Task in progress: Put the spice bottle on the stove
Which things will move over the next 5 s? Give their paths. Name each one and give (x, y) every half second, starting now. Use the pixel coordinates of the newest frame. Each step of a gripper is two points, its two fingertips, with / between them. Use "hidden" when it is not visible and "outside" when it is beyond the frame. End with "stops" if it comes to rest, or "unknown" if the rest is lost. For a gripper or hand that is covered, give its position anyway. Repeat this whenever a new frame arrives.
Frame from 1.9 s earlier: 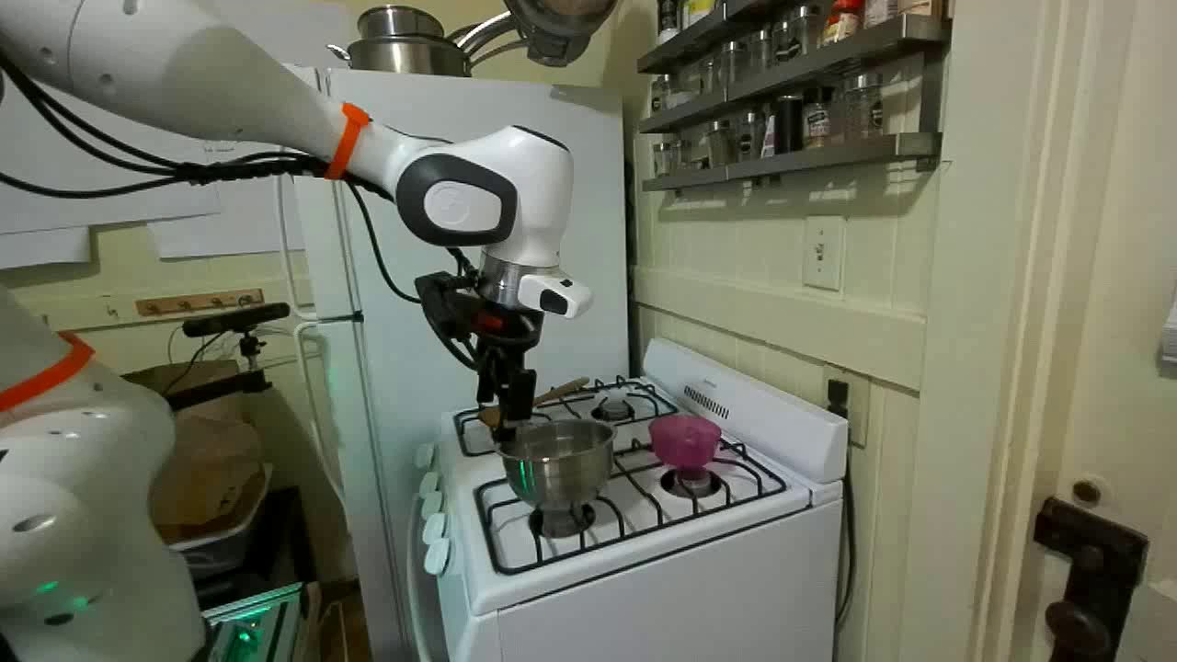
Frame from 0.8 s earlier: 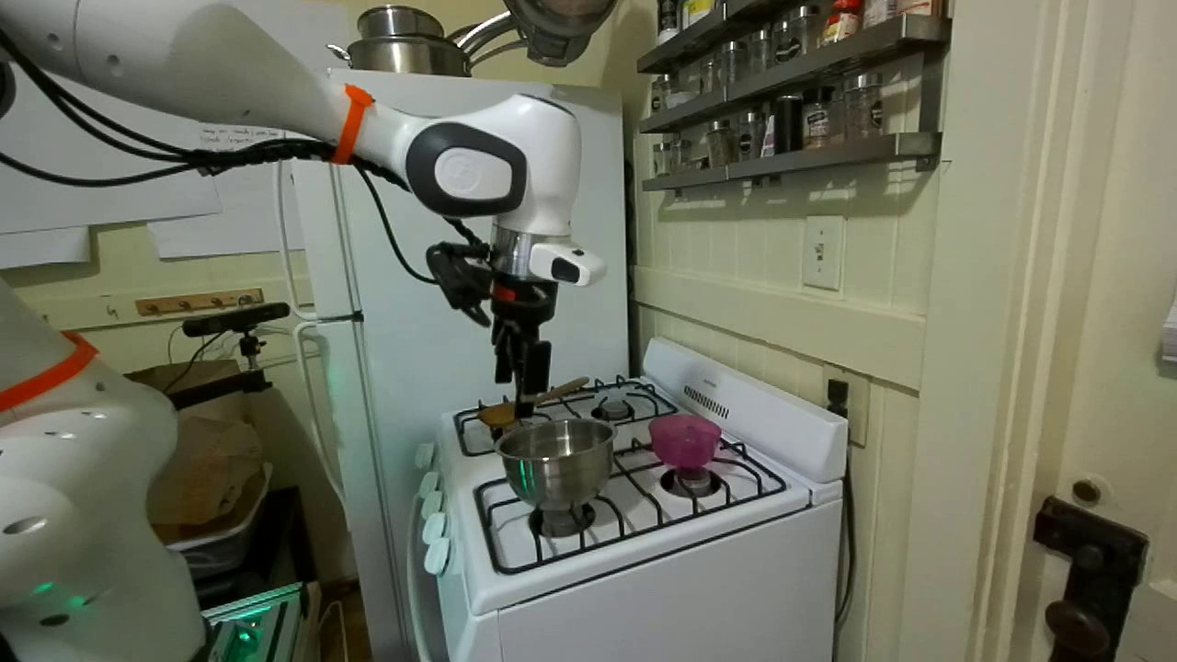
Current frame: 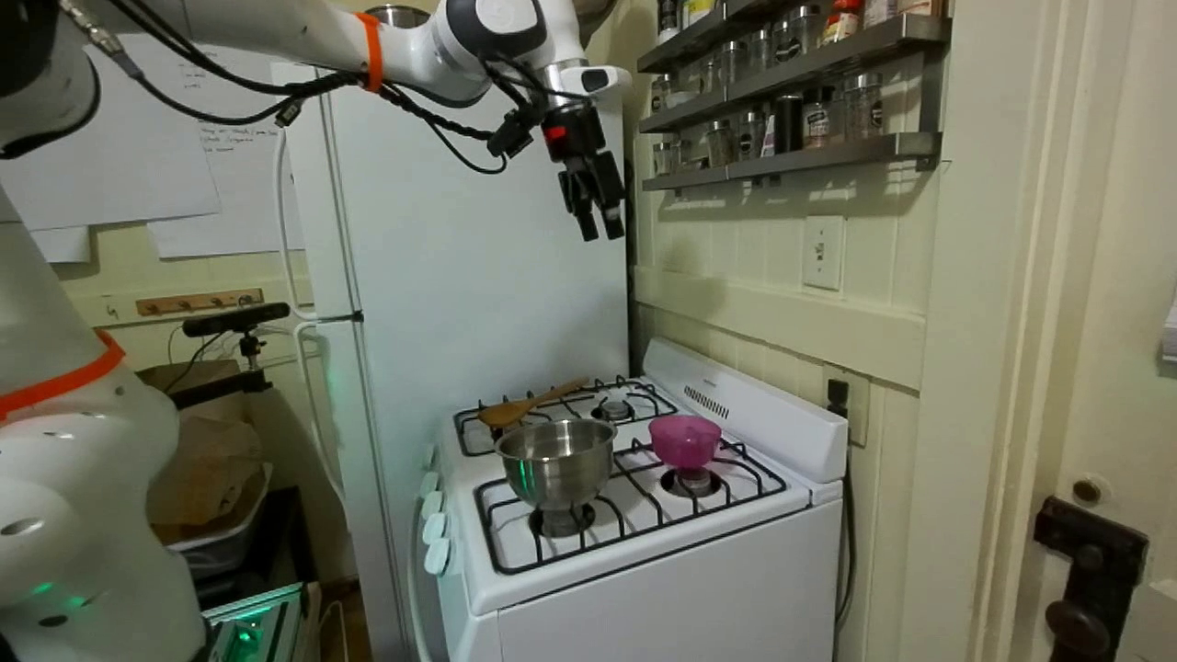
gripper: (619, 239)/(595, 242) (633, 176)/(604, 194) (637, 178)/(608, 196) (665, 122)/(635, 149) (703, 57)/(668, 90) (738, 40)/(700, 74) (745, 19)/(707, 54) (755, 38)/(716, 69) (758, 29)/(719, 59) (776, 27)/(739, 53) (784, 36)/(758, 51)

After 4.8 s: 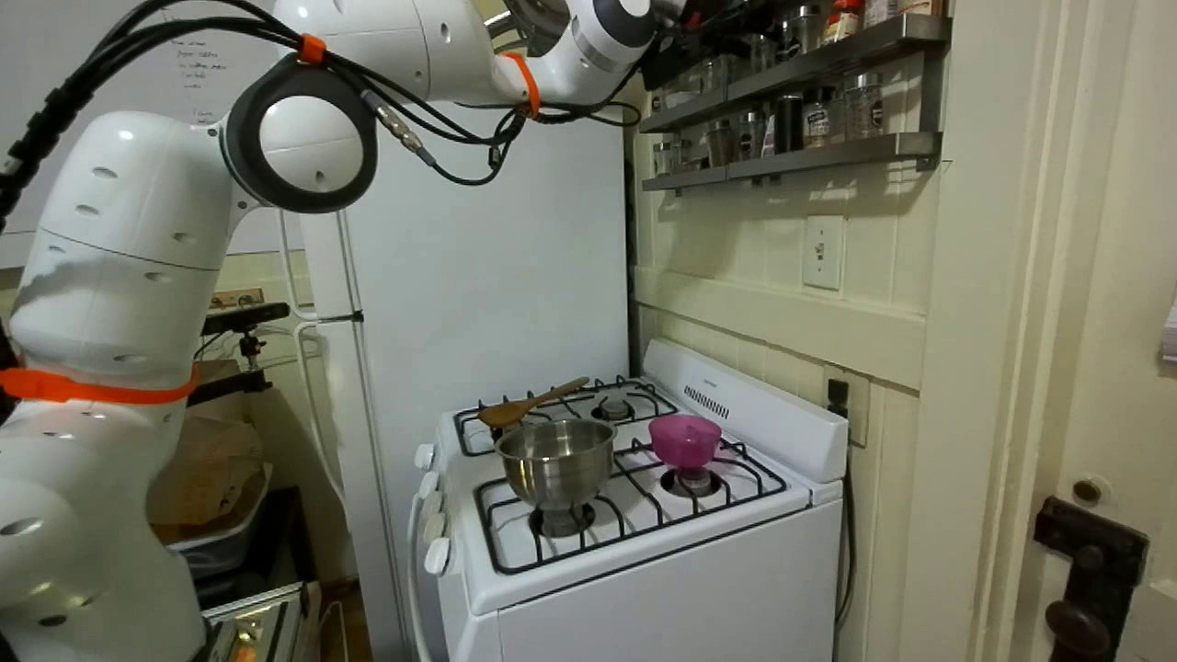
glass spice bottle with silver lid: (785, 40) (785, 40) (785, 40) (785, 40) (785, 40) (785, 40) (786, 40) (786, 39) (782, 35) (773, 33) (758, 34)
gripper: (782, 35)/(753, 53) (788, 37)/(764, 50) (792, 37)/(765, 52) (798, 34)/(760, 54) (793, 42)/(774, 52) (801, 36)/(774, 50) (805, 44)/(779, 57) (797, 39)/(773, 50) (792, 41)/(769, 54) (787, 28)/(765, 46) (782, 24)/(761, 45)

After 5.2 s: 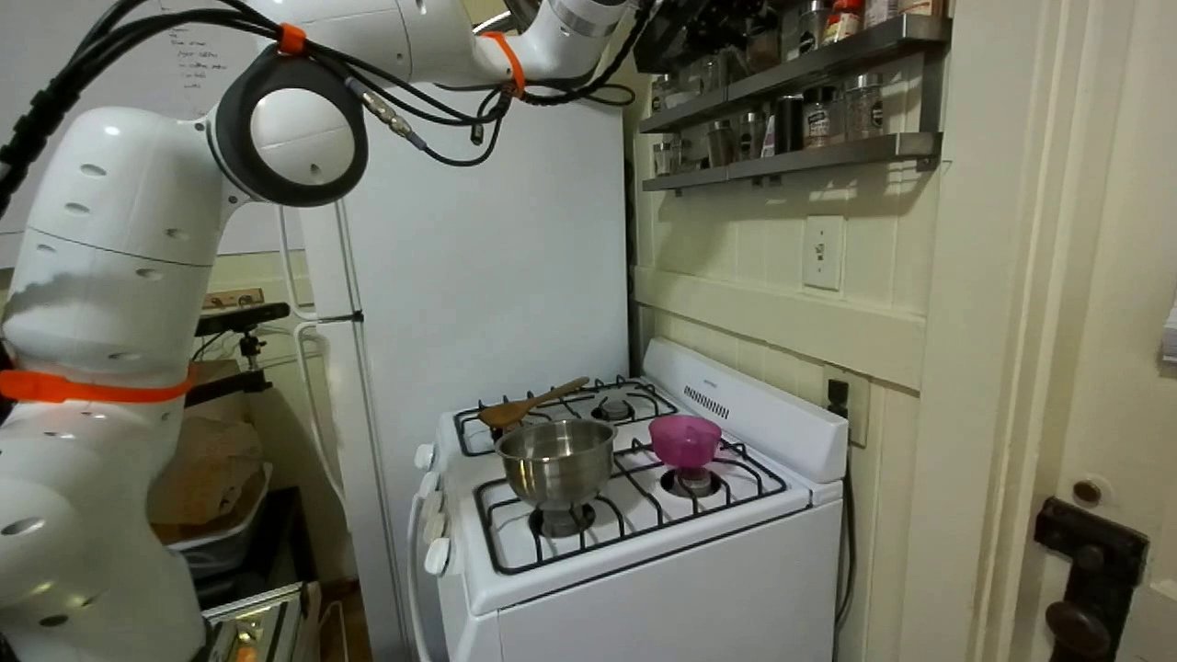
glass spice bottle with silver lid: (752, 35) (721, 41) (668, 59) (633, 91) (631, 155) (626, 204) (622, 242) (639, 296) (652, 324) (665, 340) (674, 352)
gripper: (776, 23)/(756, 45) (758, 27)/(738, 50) (678, 47)/(657, 59) (650, 86)/(632, 89) (653, 142)/(640, 142) (625, 228)/(616, 224) (631, 234)/(623, 232) (647, 295)/(637, 295) (663, 334)/(652, 334) (672, 335)/(661, 336) (680, 351)/(672, 352)

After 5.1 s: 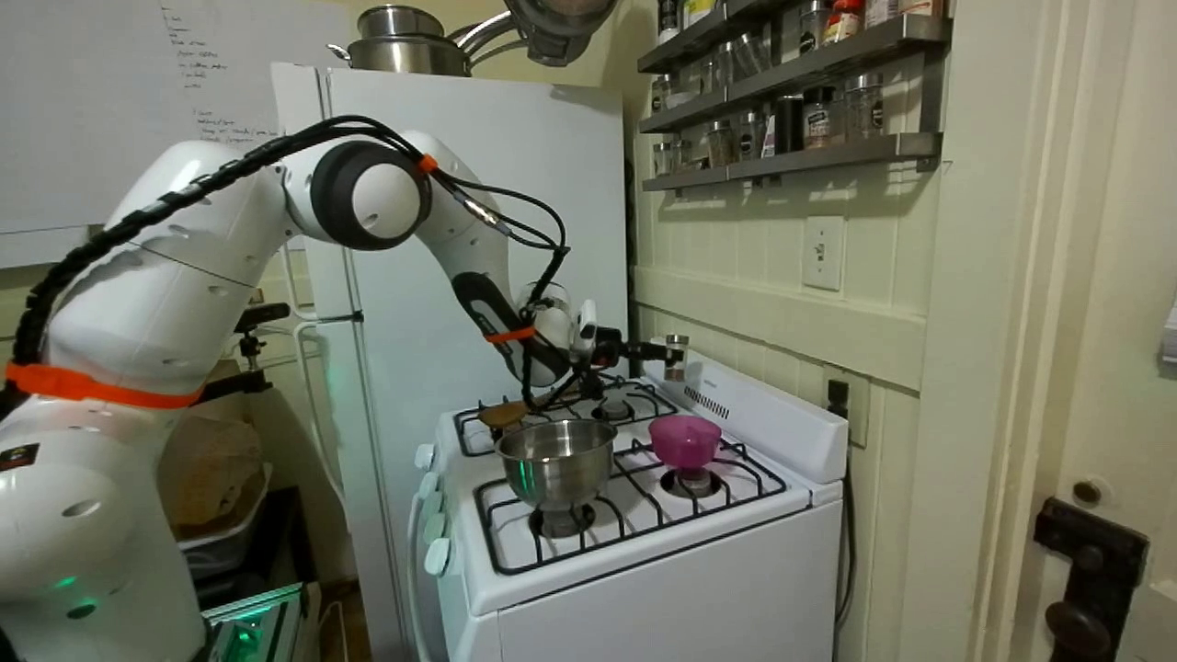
glass spice bottle with silver lid: (675, 357) (681, 361) (682, 371) (680, 383) (677, 396) (676, 399) (674, 399) (673, 399) (670, 399) stops
gripper: (681, 354)/(674, 354) (687, 359)/(679, 356) (687, 372)/(680, 366) (685, 385)/(678, 377) (683, 398)/(676, 389) (684, 402)/(677, 393) (682, 401)/(675, 393) (680, 399)/(673, 392) (679, 399)/(671, 393) (674, 399)/(666, 393) (667, 400)/(659, 394)

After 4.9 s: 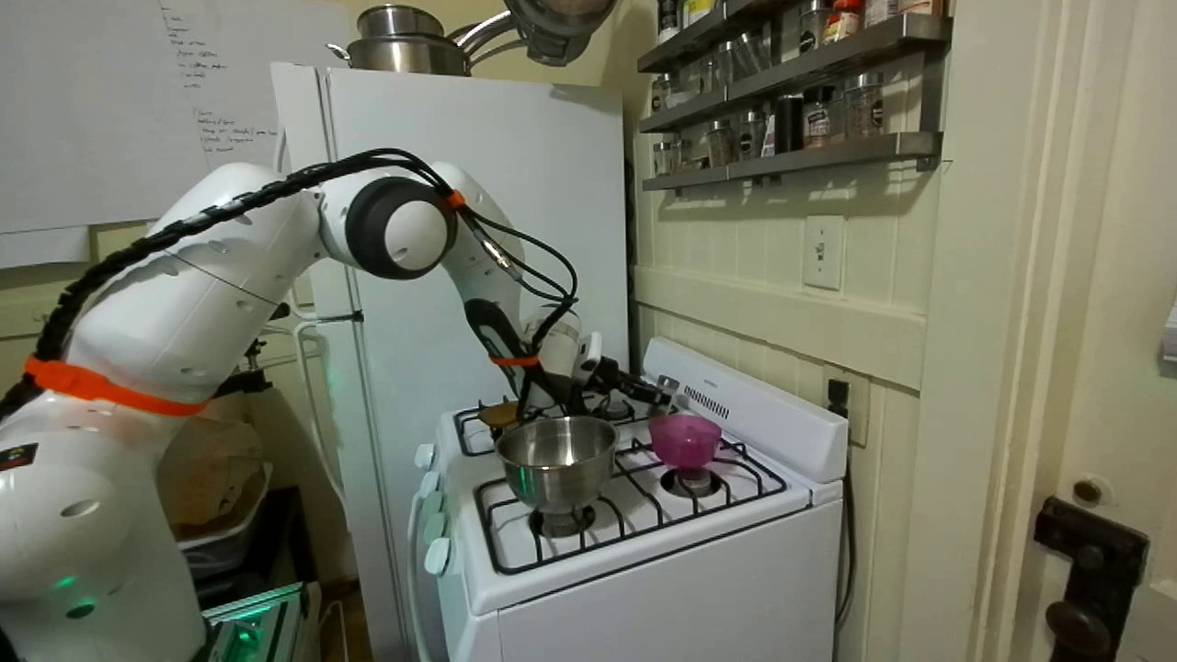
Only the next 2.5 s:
glass spice bottle with silver lid: (662, 399) (660, 401) (662, 406) (672, 416) (682, 425) (686, 428)
gripper: (669, 399)/(661, 394) (664, 401)/(656, 395) (662, 405)/(650, 397) (661, 405)/(646, 397) (664, 375)/(647, 368) (629, 296)/(605, 287)

